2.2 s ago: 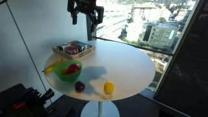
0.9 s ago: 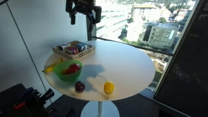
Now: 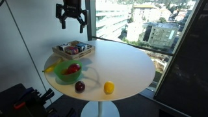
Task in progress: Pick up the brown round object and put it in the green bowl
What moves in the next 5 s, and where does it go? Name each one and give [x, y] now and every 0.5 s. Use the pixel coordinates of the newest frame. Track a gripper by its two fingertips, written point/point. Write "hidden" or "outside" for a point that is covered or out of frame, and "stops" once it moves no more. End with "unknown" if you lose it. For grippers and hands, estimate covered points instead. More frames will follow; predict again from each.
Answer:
gripper: [80, 33]/[64, 29] [75, 36]/[59, 34] [74, 39]/[58, 38] [75, 40]/[60, 39] [75, 40]/[60, 40] [74, 45]/[60, 44] [74, 52]/[59, 51] [75, 60]/[60, 57] [79, 68]/[64, 64] [83, 76]/[69, 69] [83, 83]/[73, 73]

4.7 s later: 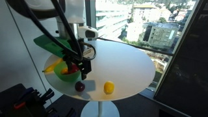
gripper: [83, 79]/[71, 71] [84, 86]/[75, 74] [87, 85]/[81, 74] [89, 84]/[82, 73] [88, 85]/[82, 74] [87, 87]/[81, 76] [87, 88]/[80, 77] [86, 90]/[80, 79] [86, 91]/[79, 80] [86, 91]/[79, 81] [85, 91]/[81, 85]

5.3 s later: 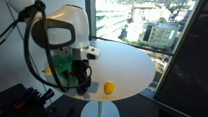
dark brown round plum: [82, 89] [82, 86] [82, 84] [81, 81] [79, 74] [76, 65] [69, 58] [63, 56] [62, 60] [63, 65] [62, 66]
gripper: [85, 91]/[81, 85] [85, 90]/[81, 84] [86, 86]/[81, 80] [84, 83]/[79, 77] [83, 76]/[78, 71] [80, 66]/[75, 62] [73, 58]/[67, 56] [67, 56]/[61, 55] [66, 60]/[60, 58] [68, 63]/[60, 61] [70, 63]/[58, 60]

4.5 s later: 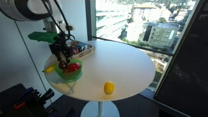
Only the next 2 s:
gripper: [68, 63]/[60, 61] [70, 63]/[58, 60] [67, 64]/[57, 61] [64, 62]/[54, 58] [62, 54]/[52, 50]

